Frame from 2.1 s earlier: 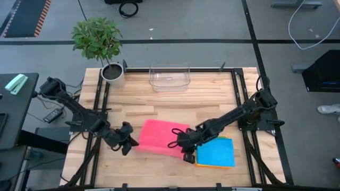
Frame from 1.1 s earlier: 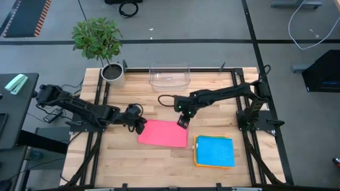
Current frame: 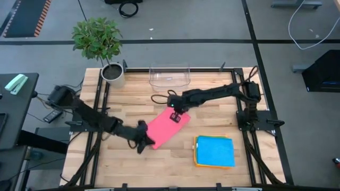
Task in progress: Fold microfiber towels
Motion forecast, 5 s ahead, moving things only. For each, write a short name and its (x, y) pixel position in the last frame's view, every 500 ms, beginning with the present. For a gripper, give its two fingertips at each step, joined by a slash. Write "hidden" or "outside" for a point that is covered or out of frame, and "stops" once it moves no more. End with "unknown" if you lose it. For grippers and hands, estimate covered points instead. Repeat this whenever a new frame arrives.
robot's left gripper: (155, 144)/(155, 145) (144, 122)/(144, 122) (147, 125)/(147, 125) (147, 138)/(147, 138) (142, 129)/(142, 130) (148, 137)/(148, 137) (149, 147)/(149, 148) (149, 144)/(151, 145) (152, 145)/(154, 147) (150, 147)/(152, 148) (153, 145)/(155, 147)
robot's right gripper: (177, 112)/(177, 112) (169, 129)/(169, 129) (168, 127)/(168, 127) (169, 122)/(169, 122) (168, 129)/(168, 128) (165, 134)/(165, 134) (164, 140)/(164, 140) (164, 128)/(164, 127) (166, 128)/(166, 128) stops

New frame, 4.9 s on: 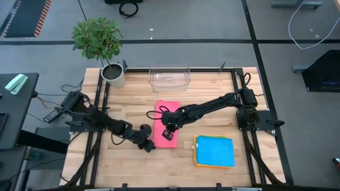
robot's left gripper: (152, 146)/(155, 147) (155, 144)/(155, 145) (153, 143)/(153, 143) (149, 143)/(149, 143) (148, 143)/(148, 143) (147, 143)/(147, 143) (146, 143)/(146, 143) (146, 143)/(146, 143) (147, 137)/(147, 137) (153, 137)/(153, 139) (153, 136)/(153, 136)
robot's right gripper: (167, 129)/(167, 129) (167, 129)/(167, 129) (171, 126)/(171, 126) (168, 132)/(168, 132) (171, 141)/(171, 141) (170, 143)/(170, 143) (161, 116)/(161, 116) (164, 110)/(164, 110) (164, 131)/(164, 131) (167, 140)/(168, 140) (168, 147)/(168, 147)

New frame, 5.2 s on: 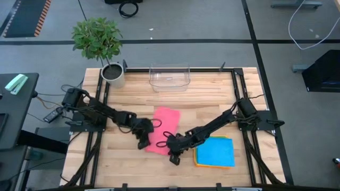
pink microfiber towel: (163, 131) (154, 140) (154, 140) (154, 140) (154, 140) (154, 141) (155, 138) (156, 134) (154, 126) (155, 133) (156, 142)
robot's left gripper: (149, 143)/(149, 143) (148, 153)/(148, 155) (138, 160)/(136, 162) (142, 160)/(137, 164) (141, 160)/(137, 163) (143, 161)/(141, 162) (144, 162)/(144, 162) (144, 145)/(144, 145) (149, 130)/(149, 130) (144, 150)/(144, 150) (145, 152)/(145, 152)
robot's right gripper: (169, 154)/(169, 154) (169, 158)/(169, 156) (166, 165)/(165, 158) (161, 169)/(159, 162) (163, 169)/(161, 162) (163, 165)/(163, 162) (167, 160)/(167, 160) (164, 140)/(164, 140) (163, 120)/(163, 120) (170, 149)/(170, 149) (168, 143)/(168, 143)

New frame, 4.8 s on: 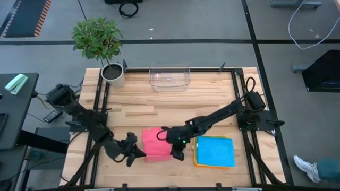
pink microfiber towel: (157, 145) (156, 137) (154, 136) (154, 136) (151, 136) (149, 136) (147, 135) (148, 135) stops
robot's left gripper: (145, 158)/(145, 158) (144, 143)/(144, 143) (141, 140)/(141, 140) (141, 139)/(141, 139) (137, 138)/(137, 138) (131, 135)/(132, 136) (132, 131)/(136, 135) (145, 122)/(148, 126) (149, 122)/(152, 125) (150, 122)/(152, 125) (154, 122)/(154, 122)
robot's right gripper: (171, 155)/(171, 155) (163, 127)/(163, 127) (158, 123)/(159, 123) (163, 130)/(165, 126) (166, 138)/(166, 137) (162, 136)/(162, 136) (159, 132)/(160, 132) (164, 130)/(164, 130) (165, 131)/(165, 131) (166, 132)/(166, 132) (168, 134)/(168, 134)

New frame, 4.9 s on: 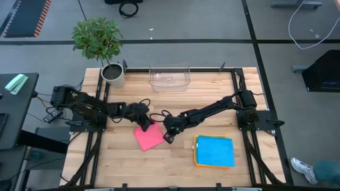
pink microfiber towel: (149, 136) (150, 134) (149, 133) (150, 133) (150, 133) (150, 133) (154, 132) (162, 130) (177, 133) (199, 145) (217, 158)
robot's left gripper: (154, 123)/(154, 123) (151, 118)/(152, 119) (144, 122)/(146, 124) (135, 126)/(137, 127) (132, 133)/(136, 134) (135, 134)/(142, 135) (138, 130)/(142, 131) (144, 128)/(144, 128) (169, 125)/(169, 126) (205, 150)/(206, 150) (210, 153)/(210, 153)
robot's right gripper: (167, 133)/(167, 133) (165, 139)/(165, 139) (159, 128)/(159, 127) (154, 123)/(157, 119) (153, 122)/(157, 118) (152, 125)/(156, 121) (153, 124)/(155, 122) (154, 119)/(154, 119) (182, 127)/(182, 127) (218, 149)/(218, 149) (229, 154)/(229, 154)

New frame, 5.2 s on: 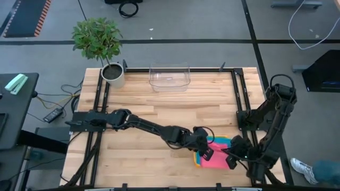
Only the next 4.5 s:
robot's left gripper: (208, 148)/(208, 148) (206, 144)/(208, 146) (204, 132)/(208, 137) (211, 147)/(211, 148) (206, 136)/(206, 137) (213, 142)/(213, 142) (208, 157)/(208, 158) (208, 156)/(208, 157) (209, 141)/(209, 142) (207, 138)/(207, 138)
robot's right gripper: (227, 152)/(227, 152) (227, 145)/(228, 144) (226, 147)/(232, 142) (226, 151)/(227, 151) (225, 157)/(225, 157) (221, 146)/(221, 146) (215, 141)/(215, 141) (217, 138)/(217, 138) (225, 141)/(225, 141) (227, 140)/(227, 140)

